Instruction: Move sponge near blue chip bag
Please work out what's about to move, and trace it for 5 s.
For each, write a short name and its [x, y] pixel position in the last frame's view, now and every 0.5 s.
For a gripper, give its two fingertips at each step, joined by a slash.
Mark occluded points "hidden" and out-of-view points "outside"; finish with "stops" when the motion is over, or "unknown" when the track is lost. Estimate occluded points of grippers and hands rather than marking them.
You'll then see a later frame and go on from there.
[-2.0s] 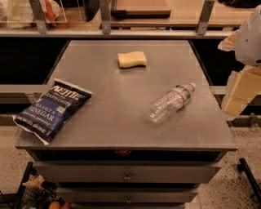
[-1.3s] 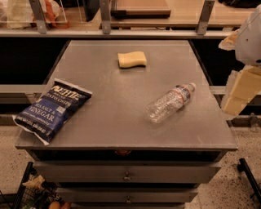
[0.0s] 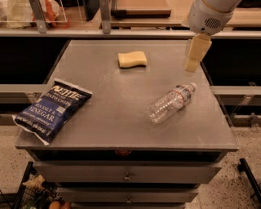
robot gripper: [188, 75]/[183, 25] [181, 69]/[180, 34] [175, 63]/[176, 41] [169, 61]/[171, 45] [161, 64]/[166, 48] [153, 66]/[160, 51] [147, 70]/[155, 54] [145, 70]/[152, 55] [142, 71]/[150, 56] [139, 70]/[146, 55] [133, 68]/[139, 53]

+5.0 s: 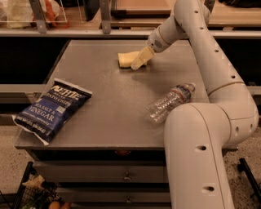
yellow sponge: [132, 60] [132, 59] [133, 57] [135, 51] [130, 47] [113, 43] [107, 42] [104, 47] [98, 58] [91, 73] [84, 88]
robot gripper: [133, 68]/[139, 53] [131, 68]/[136, 53] [132, 65]/[135, 54] [134, 59]/[137, 48] [130, 56]/[133, 44] [114, 52]/[115, 40] [109, 51]/[109, 39] [106, 56]/[105, 43] [101, 68]/[99, 55] [94, 83]/[93, 70] [87, 99]/[86, 84]

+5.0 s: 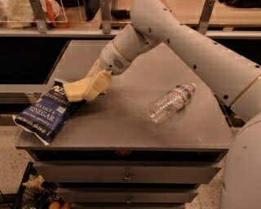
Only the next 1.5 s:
yellow sponge: [84, 88] [82, 95] [81, 94] [81, 91]
robot gripper: [87, 99]/[86, 84] [85, 106]/[84, 91] [84, 104]/[83, 89] [84, 102]/[82, 87]

